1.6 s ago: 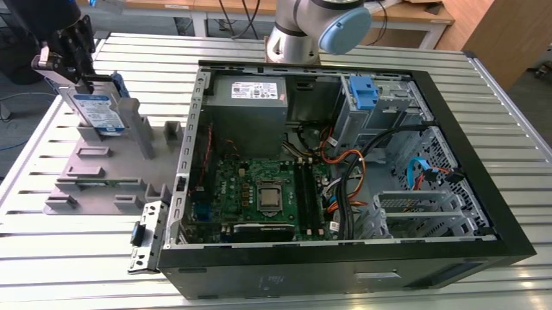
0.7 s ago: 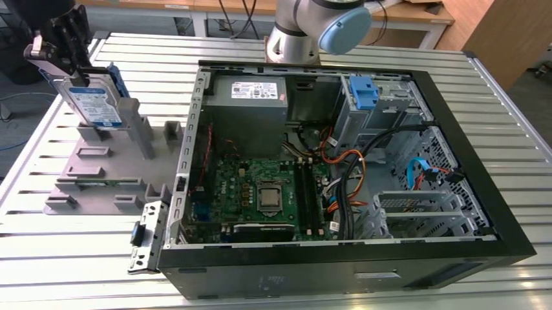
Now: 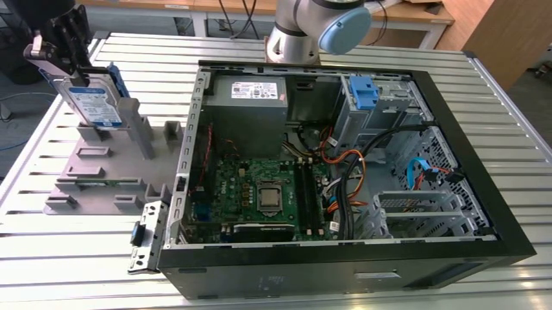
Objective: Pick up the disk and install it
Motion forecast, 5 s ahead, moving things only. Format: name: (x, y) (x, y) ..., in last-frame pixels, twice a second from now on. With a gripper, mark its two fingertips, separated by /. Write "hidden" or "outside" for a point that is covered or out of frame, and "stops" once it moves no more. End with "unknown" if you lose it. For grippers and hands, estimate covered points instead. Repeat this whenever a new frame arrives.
hard disk in blue caddy: (92, 97) (91, 96) (90, 93) (89, 92) (89, 92) (89, 92) (87, 89) (86, 88) stops
black robot gripper: (80, 86)/(85, 77) (79, 83)/(84, 75) (77, 81)/(82, 72) (76, 79)/(81, 71) (76, 79)/(81, 71) (76, 79)/(81, 71) (74, 77)/(79, 68) (72, 75)/(78, 66) stops

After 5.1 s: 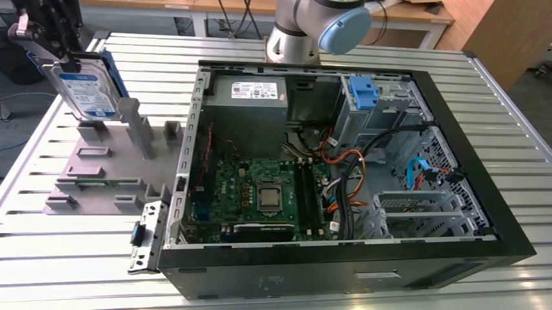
hard disk in blue caddy: (85, 85) (81, 78) (76, 71) (72, 62) (67, 53) (62, 44) (57, 35) (53, 27) (48, 20) (44, 12) (41, 7)
black robot gripper: (71, 71)/(76, 63) (66, 63)/(71, 55) (60, 54)/(65, 46) (53, 44)/(60, 35) (46, 32)/(53, 24) (39, 20)/(46, 12) (32, 8)/(39, 0) outside outside outside outside

